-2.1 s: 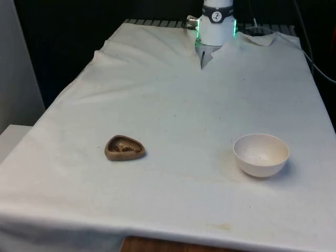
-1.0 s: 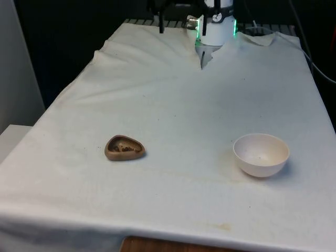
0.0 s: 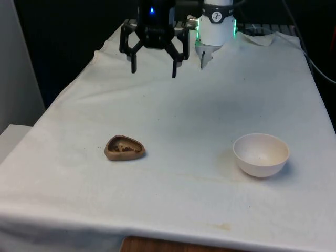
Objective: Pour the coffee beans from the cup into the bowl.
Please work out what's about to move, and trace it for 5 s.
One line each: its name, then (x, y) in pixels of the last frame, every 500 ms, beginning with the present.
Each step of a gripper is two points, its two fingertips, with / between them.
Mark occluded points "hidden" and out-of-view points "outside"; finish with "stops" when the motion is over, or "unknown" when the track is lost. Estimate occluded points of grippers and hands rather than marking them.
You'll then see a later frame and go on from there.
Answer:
black two-finger gripper: (134, 72)/(174, 77) (120, 85)/(160, 91) (118, 91)/(156, 95) (108, 100)/(145, 105) (100, 104)/(138, 107) (95, 118)/(132, 119) (90, 131)/(127, 130) (90, 139)/(126, 138) (90, 143)/(125, 141) (90, 146)/(125, 145) (90, 148)/(125, 146)

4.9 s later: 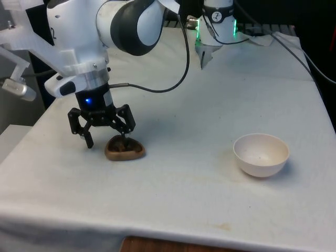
brown wooden cup: (124, 149) (124, 149) (124, 149) (124, 149) (123, 148) (124, 139) (131, 126) (138, 113) (148, 102) (159, 91) (172, 80)
dark coffee beans: (124, 149) (124, 149) (124, 149) (124, 149) (123, 148) (124, 140) (131, 127) hidden hidden hidden hidden
black two-finger gripper: (90, 148)/(125, 146) (88, 148)/(123, 147) (88, 148)/(123, 148) (103, 152)/(112, 151) (103, 151)/(111, 150) (104, 143)/(112, 142) (110, 130)/(117, 129) (116, 118)/(124, 116) (125, 107)/(134, 105) (135, 96)/(144, 94) (147, 85)/(156, 83)

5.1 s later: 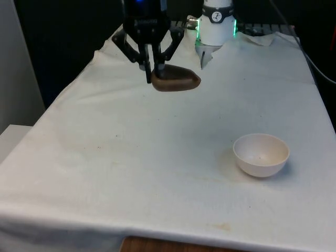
brown wooden cup: (175, 78) (189, 75) (203, 72) (215, 71) (218, 76) (222, 83) (226, 93) (228, 104) (230, 111) (232, 115) (235, 119)
black two-finger gripper: (149, 83)/(159, 81) (163, 79)/(173, 78) (176, 75)/(187, 74) (188, 72)/(199, 72) (192, 76)/(203, 77) (197, 81)/(208, 83) (203, 88)/(213, 91) (207, 96)/(216, 100) (211, 100)/(219, 106) (215, 103)/(223, 108) (220, 104)/(226, 111)

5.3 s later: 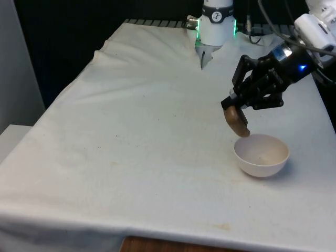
brown wooden cup: (236, 121) (239, 121) (243, 123) (243, 120) (246, 113) (258, 108) (261, 103) (268, 99) (274, 93) (269, 90) (258, 91)
dark coffee beans: hidden (245, 135) (249, 138) (248, 138) (253, 144) (260, 160) stops
black two-finger gripper: (223, 106)/(228, 112) (227, 105)/(232, 112) (233, 106)/(236, 112) (234, 102)/(237, 109) (239, 95)/(242, 102) (252, 90)/(255, 97) (256, 84)/(259, 92) (263, 78)/(265, 86) (267, 72)/(270, 80) (262, 66)/(265, 75) (249, 67)/(253, 76)

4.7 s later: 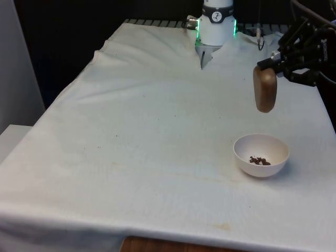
brown wooden cup: (265, 89) (253, 92) (246, 99) (240, 106) (241, 107) (245, 106) (248, 106) (237, 104) (225, 109) (214, 115) (202, 120)
black two-finger gripper: (258, 65)/(261, 74) (244, 69)/(247, 77) (235, 76)/(240, 84) (227, 83)/(232, 91) (227, 86)/(232, 93) (230, 86)/(237, 93) (232, 88)/(239, 95) (221, 87)/(228, 94) (209, 93)/(217, 99) (197, 102)/(205, 108) (185, 109)/(194, 115)

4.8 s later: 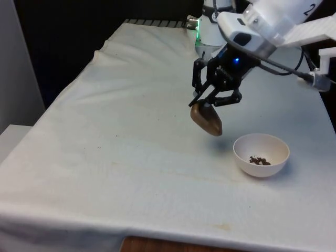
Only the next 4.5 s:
brown wooden cup: (206, 118) (196, 124) (185, 130) (177, 132) (174, 134) (168, 133) (163, 134) stops
black two-finger gripper: (190, 106)/(198, 112) (179, 114)/(188, 119) (168, 119)/(177, 125) (161, 122)/(170, 127) (156, 125)/(166, 130) (152, 125)/(167, 132) (145, 118)/(170, 131) (141, 104)/(172, 119) (138, 89)/(169, 103) (132, 74)/(162, 88)

